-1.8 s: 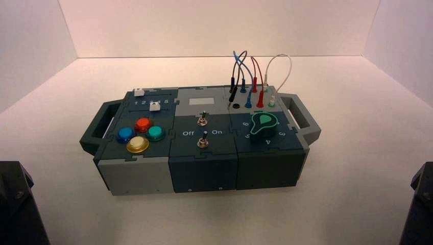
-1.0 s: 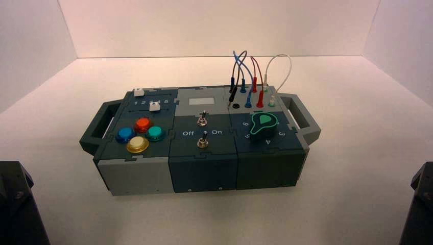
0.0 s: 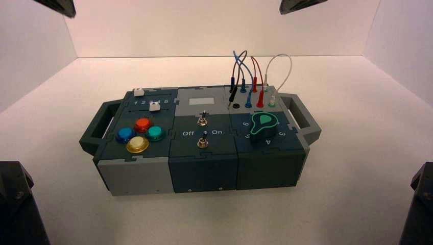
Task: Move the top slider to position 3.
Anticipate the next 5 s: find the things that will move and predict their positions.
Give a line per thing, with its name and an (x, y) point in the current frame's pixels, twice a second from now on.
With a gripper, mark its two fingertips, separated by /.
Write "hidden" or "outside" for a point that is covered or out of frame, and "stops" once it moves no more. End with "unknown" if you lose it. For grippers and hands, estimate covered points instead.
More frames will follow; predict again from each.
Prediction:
white slider knob: (139, 92) (139, 92) (139, 92) (139, 92) (139, 92) (139, 92) (140, 92) (144, 92) (150, 92) (154, 91) (155, 91)
robot's left gripper: outside (72, 17)/(72, 17) (99, 48)/(99, 48) (114, 71)/(114, 71) (126, 86)/(126, 86) (130, 84)/(130, 84) (132, 87)/(132, 87) (137, 86)/(137, 86) (145, 87)/(145, 87) (149, 88)/(149, 88) (149, 87)/(149, 87)
robot's right gripper: (293, 5)/(293, 6) (273, 12)/(273, 12) (256, 14)/(256, 14) (244, 28)/(244, 28) (244, 27)/(244, 27) (244, 27)/(244, 27) (243, 27)/(244, 27) (243, 27)/(244, 27) (243, 27)/(244, 27) (243, 27)/(244, 27) (244, 24)/(244, 24)

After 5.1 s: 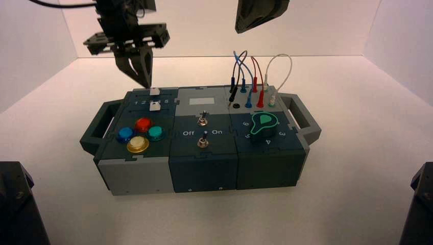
robot's left gripper: (149, 85)/(149, 85) (156, 68)/(156, 68) (163, 78)/(163, 78) (163, 82)/(163, 82) stops

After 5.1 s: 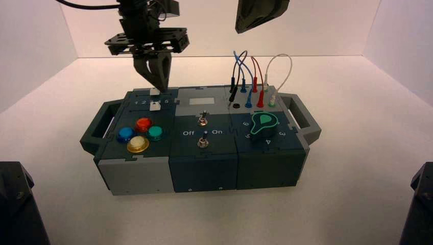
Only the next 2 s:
robot's left gripper: (164, 84)/(164, 84) (166, 88)/(166, 88) (164, 88)/(164, 88) (162, 87)/(162, 87) (166, 67)/(166, 67)

